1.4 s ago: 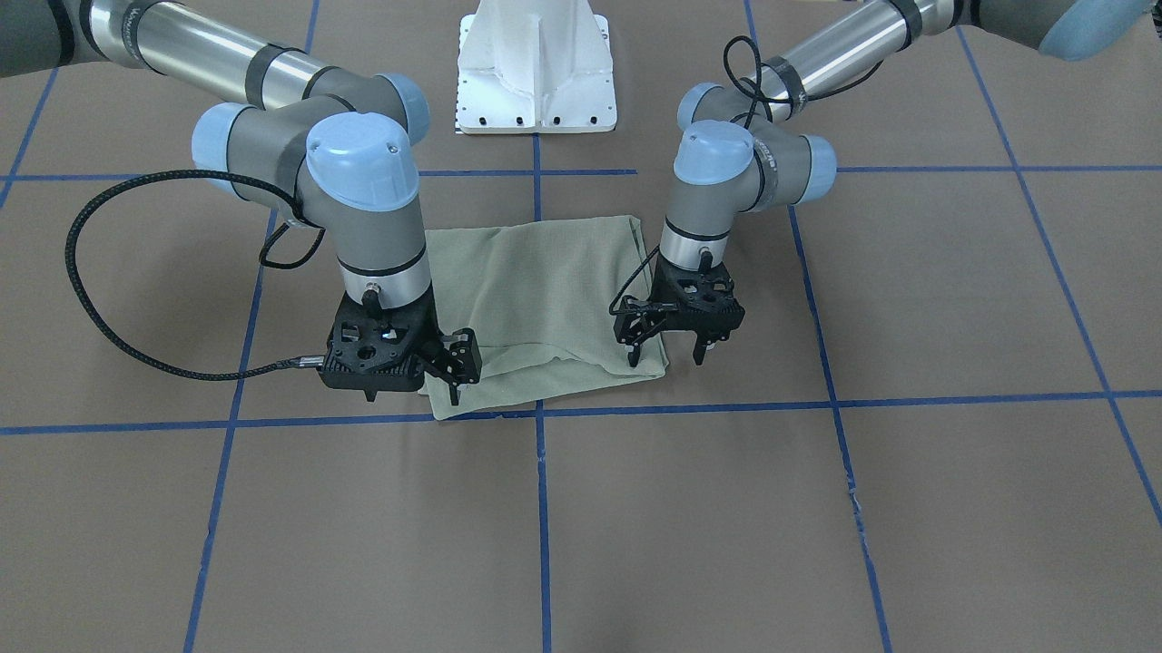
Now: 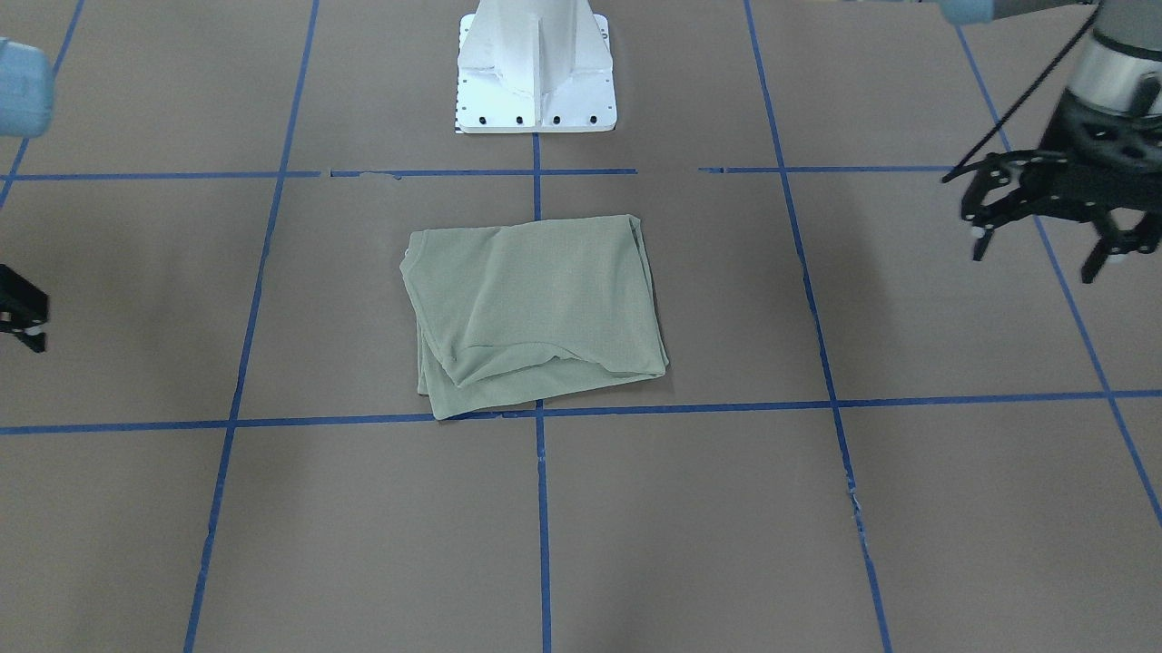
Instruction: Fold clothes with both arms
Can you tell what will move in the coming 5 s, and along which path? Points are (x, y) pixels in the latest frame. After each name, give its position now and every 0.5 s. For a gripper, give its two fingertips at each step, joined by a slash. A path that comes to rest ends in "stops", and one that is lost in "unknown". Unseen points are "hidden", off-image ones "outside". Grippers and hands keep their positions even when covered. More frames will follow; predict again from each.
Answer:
robot's left gripper: (1078, 280)/(979, 260) outside outside outside outside outside stops
robot's right gripper: (42, 346)/outside outside outside outside outside outside outside outside outside stops

